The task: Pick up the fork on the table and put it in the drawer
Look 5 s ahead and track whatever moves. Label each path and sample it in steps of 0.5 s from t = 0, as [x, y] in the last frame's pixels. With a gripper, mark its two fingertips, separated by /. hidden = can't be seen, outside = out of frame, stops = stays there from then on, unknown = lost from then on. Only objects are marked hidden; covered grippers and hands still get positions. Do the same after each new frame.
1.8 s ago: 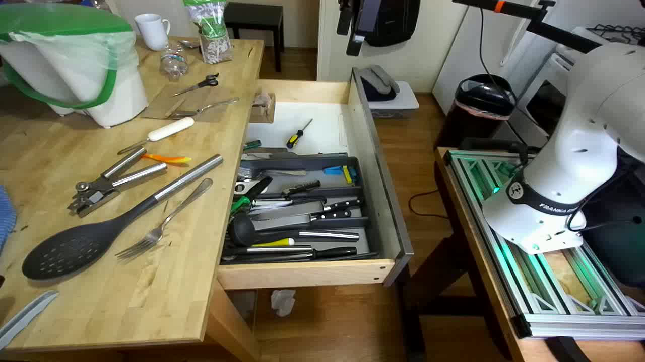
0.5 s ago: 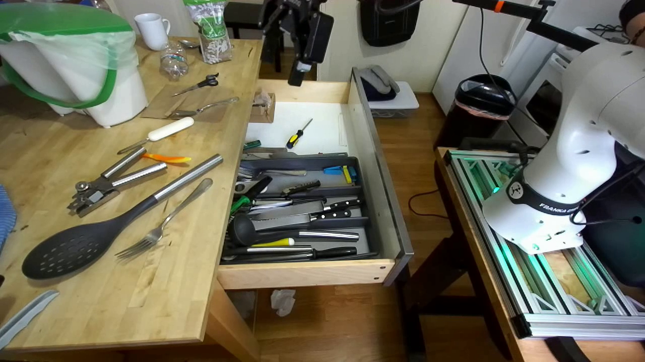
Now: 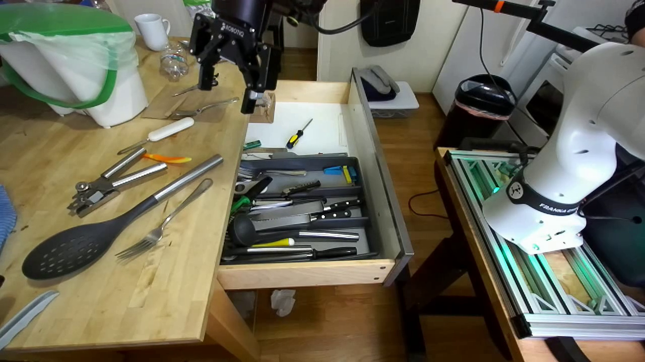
gripper: [207, 90]/[247, 112] [195, 141]/[244, 152] [200, 158]/[247, 164] [192, 163]/[240, 171] [180, 173]/[223, 187] [172, 187]/[215, 202] [169, 196]/[206, 208] [163, 203]/[197, 214] [160, 211]/[188, 219] [161, 210]/[185, 217] [163, 217]/[178, 221]

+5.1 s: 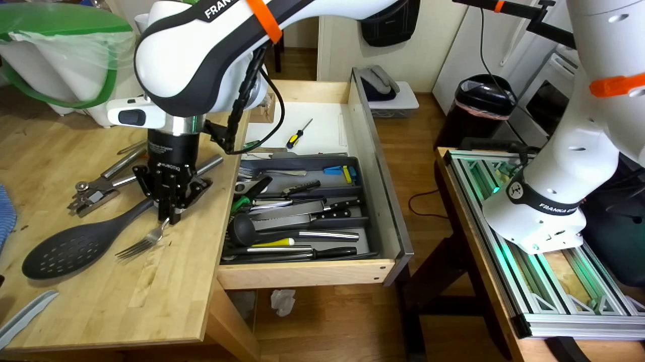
silver metal fork: [166, 220] [159, 198] [152, 175] [219, 133] [257, 117] [276, 116] [295, 116] [308, 127] [321, 139] [303, 142] [296, 146]
gripper: [165, 218]/[177, 222] [162, 220]/[166, 222] [151, 179]/[156, 181] [217, 130]/[220, 132] [296, 109]/[298, 111] [305, 111]/[306, 112] [293, 114]/[295, 116] [307, 130]/[308, 132] [321, 141]/[322, 143] [299, 144]/[299, 146] [295, 146]/[296, 148]

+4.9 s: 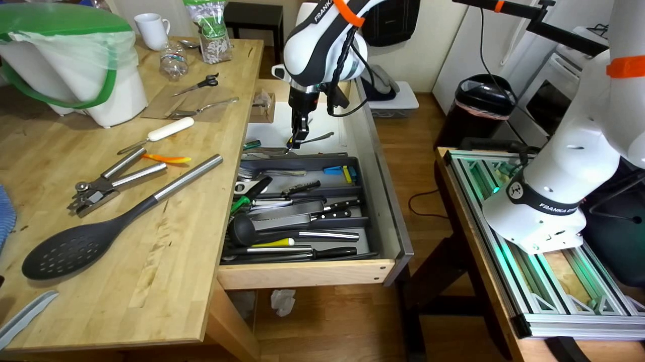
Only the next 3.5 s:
silver metal fork: [297, 145] [291, 150] [283, 155] [276, 160] [271, 164] [270, 167] stops
gripper: [296, 146]/[296, 148] [289, 149]/[289, 151] [283, 164]/[283, 166] [272, 161]/[272, 163] [267, 164]/[267, 166] [267, 167]/[267, 168] stops

